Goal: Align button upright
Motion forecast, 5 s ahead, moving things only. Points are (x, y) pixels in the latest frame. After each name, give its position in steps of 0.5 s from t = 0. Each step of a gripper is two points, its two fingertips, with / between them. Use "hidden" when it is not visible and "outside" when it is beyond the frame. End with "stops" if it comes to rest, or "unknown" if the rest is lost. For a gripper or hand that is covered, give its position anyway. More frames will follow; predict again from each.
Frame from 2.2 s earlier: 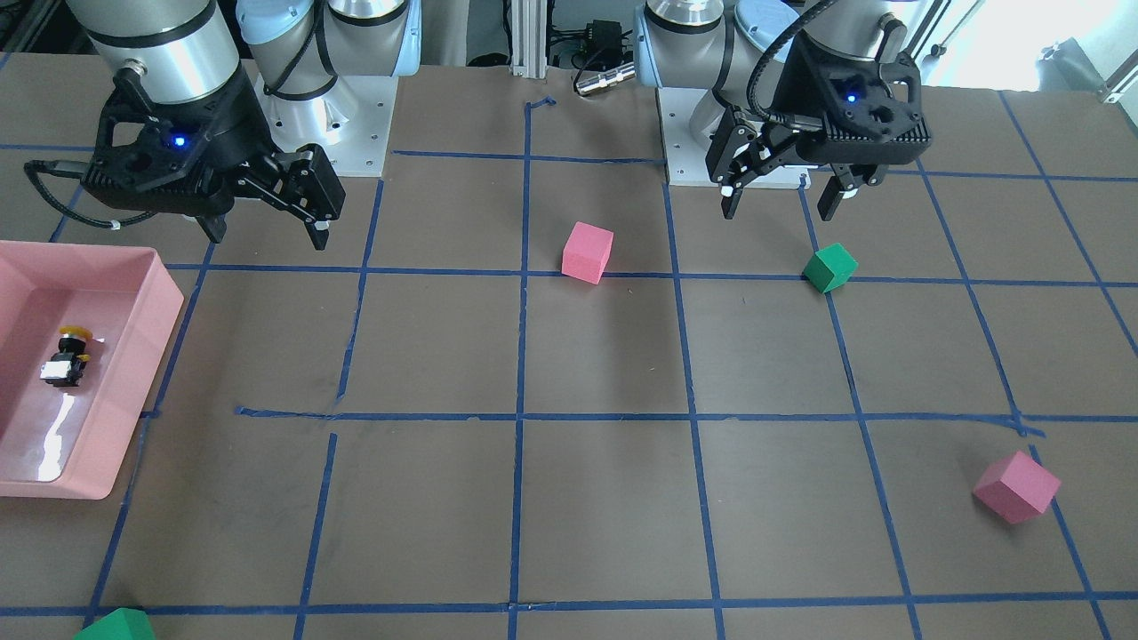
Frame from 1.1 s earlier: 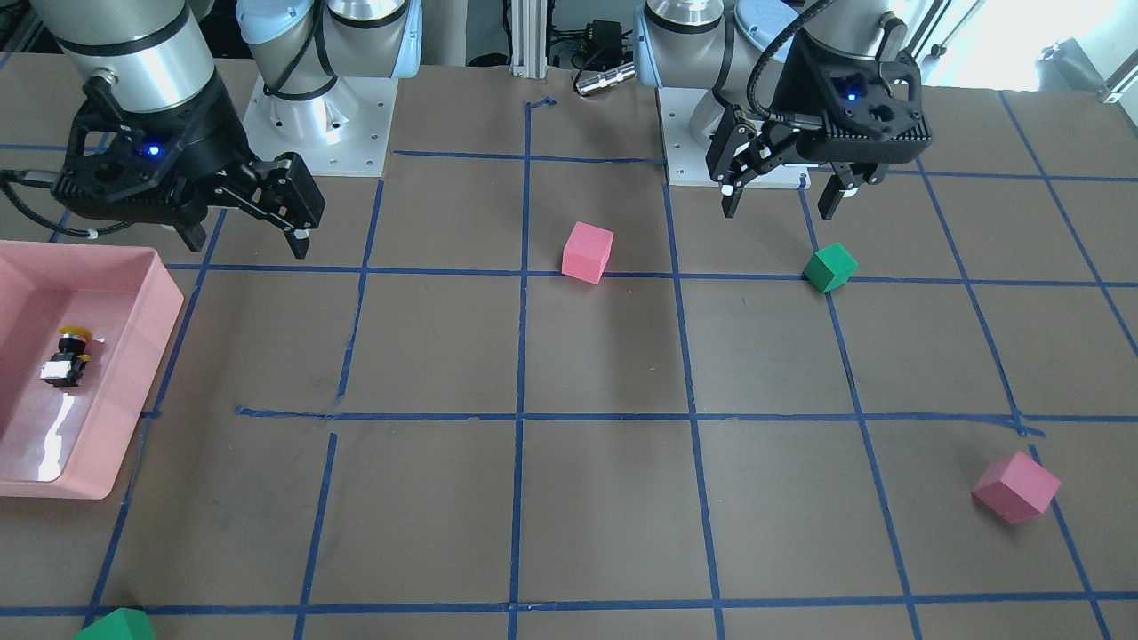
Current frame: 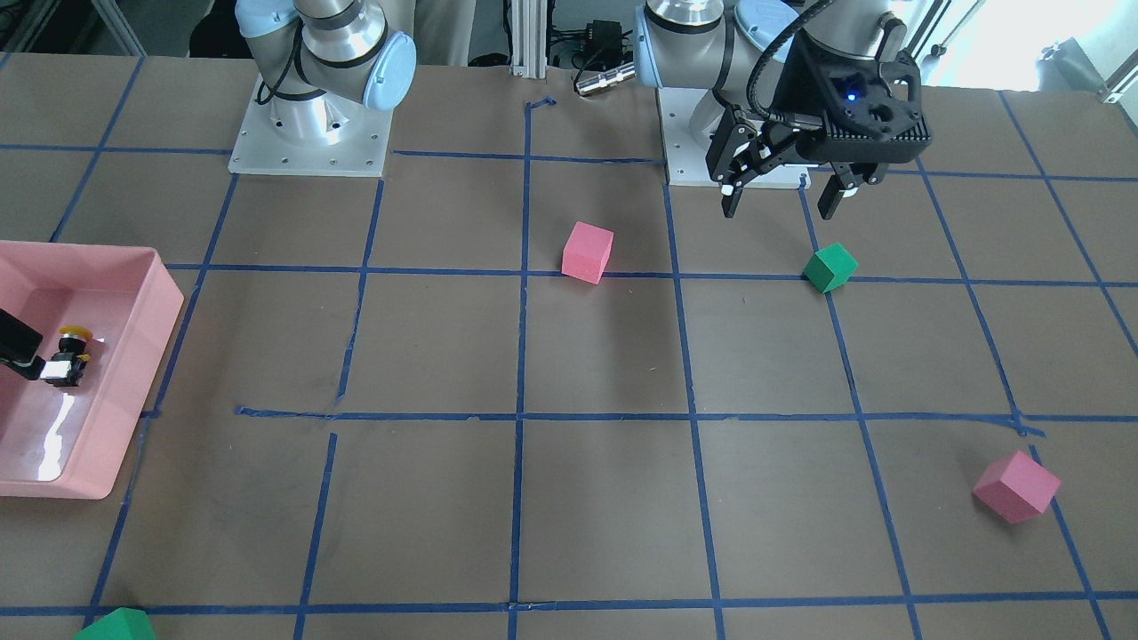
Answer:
robot's right gripper: (38, 370)/outside (29, 382)/outside (54, 376)/outside (48, 394)/outside (59, 393)/outside (73, 387)/(6, 380) (74, 385)/(8, 378) (94, 377)/(30, 372) (100, 375)/(37, 371) (116, 371)/(56, 368) (109, 371)/(47, 368)

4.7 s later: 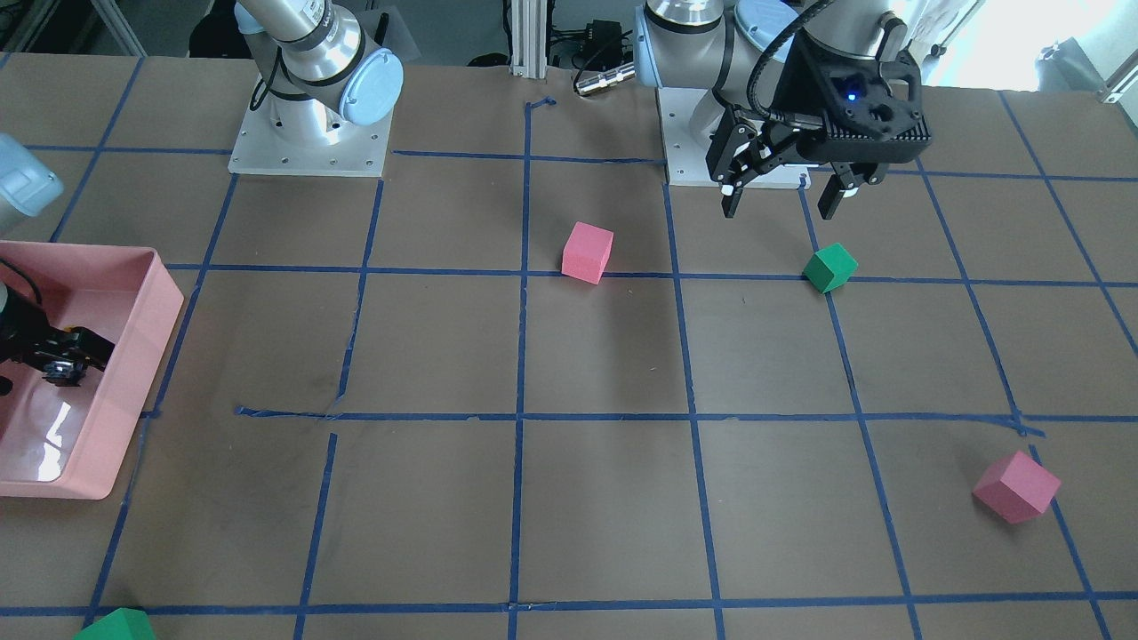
yellow-capped black push button: (68, 357) (71, 357) (74, 356) (73, 353) (62, 341) (26, 334) (74, 337) (215, 345) (365, 365) (487, 386) hidden
robot's right gripper: (115, 370)/(53, 367) (106, 372)/(45, 368) (104, 374)/(47, 371) (92, 375)/(64, 374) (82, 369)/(53, 368) (37, 356)/(4, 356) (4, 363)/outside (183, 376)/(142, 376) (421, 389)/(387, 386) (515, 394)/(484, 391) (536, 400)/(508, 399)

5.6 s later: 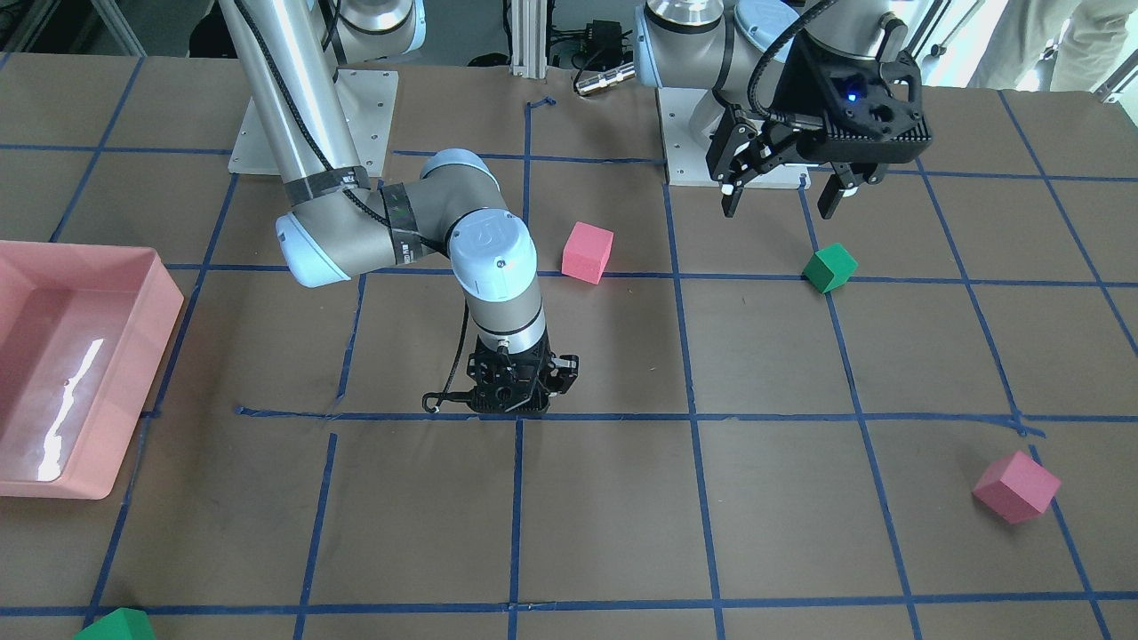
robot's left gripper: (819, 210)/(730, 211) (820, 210)/(731, 211) (828, 210)/(737, 212) (835, 213)/(740, 214) (784, 231)/(697, 236) (673, 271)/(596, 275) (617, 312)/(546, 320) (582, 340)/(516, 345) (568, 356)/(506, 359) (563, 360)/(507, 361) (558, 363)/(512, 363)
robot's right gripper: (546, 396)/(518, 395) (548, 395)/(521, 394) (557, 393)/(512, 392) (559, 381)/(491, 382) (447, 348)/(366, 349) (296, 252)/(199, 250) (326, 220)/(232, 226) (333, 224)/(239, 231) (327, 224)/(233, 229) (319, 217)/(222, 216) (333, 213)/(236, 208)

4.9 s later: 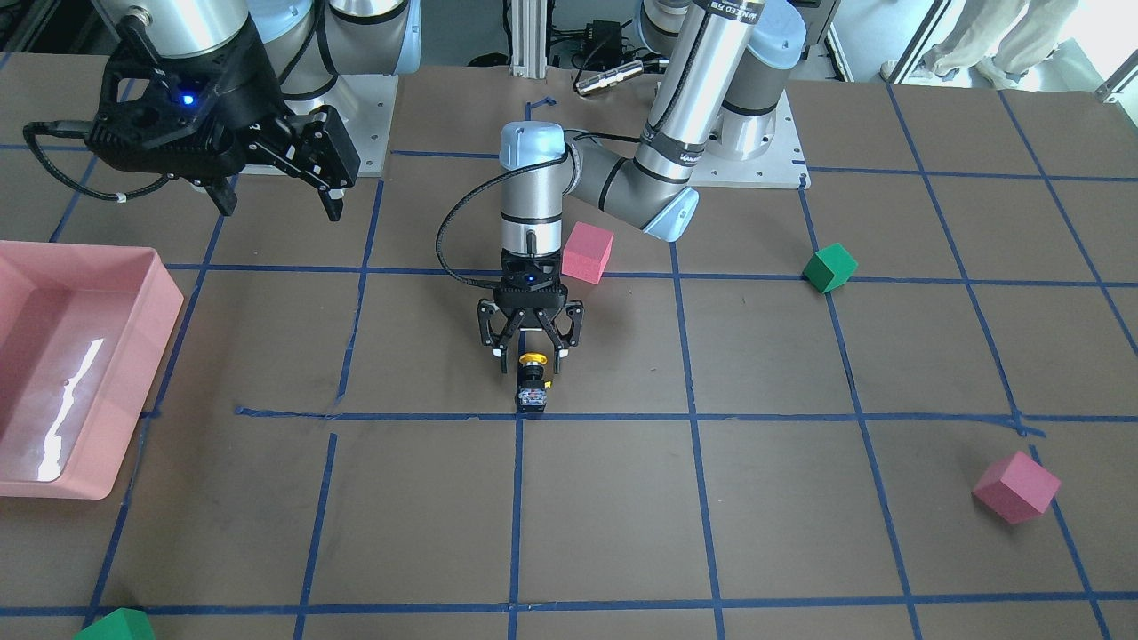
yellow-capped black push button: (532, 384) (533, 384) (552, 379) (574, 373) (566, 378) (547, 388) (529, 397) (522, 402) stops
robot's left gripper: (558, 363)/(511, 363) (551, 366)/(524, 367) (564, 369)/(536, 370) (591, 361)/(561, 365) (588, 337)/(560, 346) (552, 346)/(531, 362) (530, 373)/(514, 394) (527, 380)/(512, 402) (525, 378)/(508, 404) (535, 350)/(498, 401) (580, 285)/(528, 326)

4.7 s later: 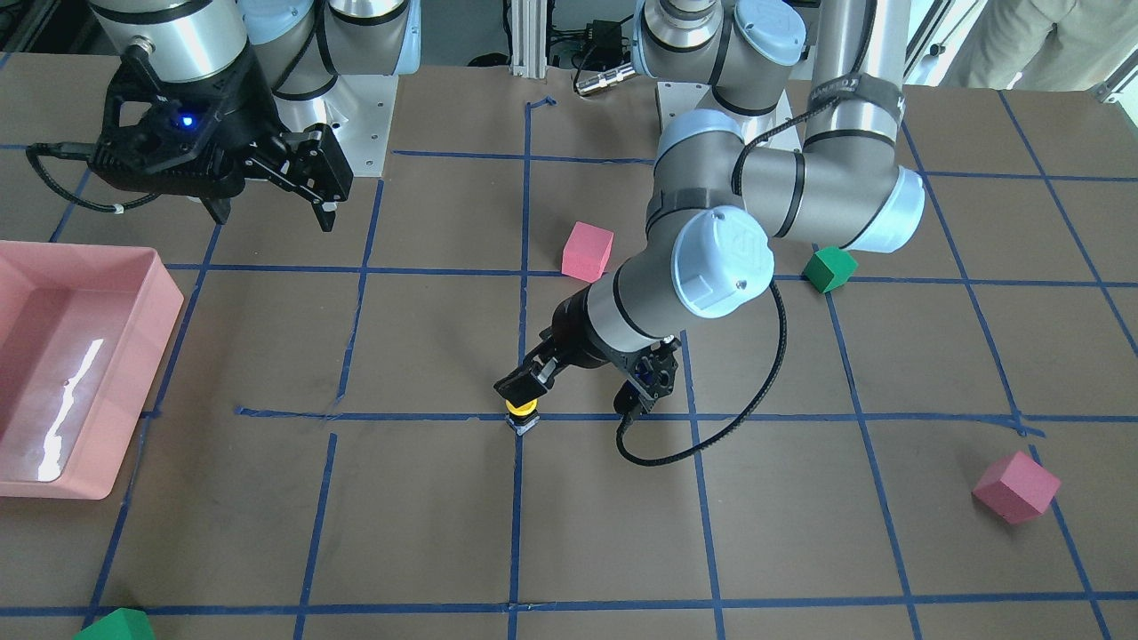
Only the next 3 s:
robot's left gripper: (546, 336)/(506, 386) (614, 258)/(554, 290) (757, 243)/(677, 250) (828, 235)/(742, 242) (873, 222)/(782, 235) (843, 243)/(753, 244) (829, 259)/(740, 255)

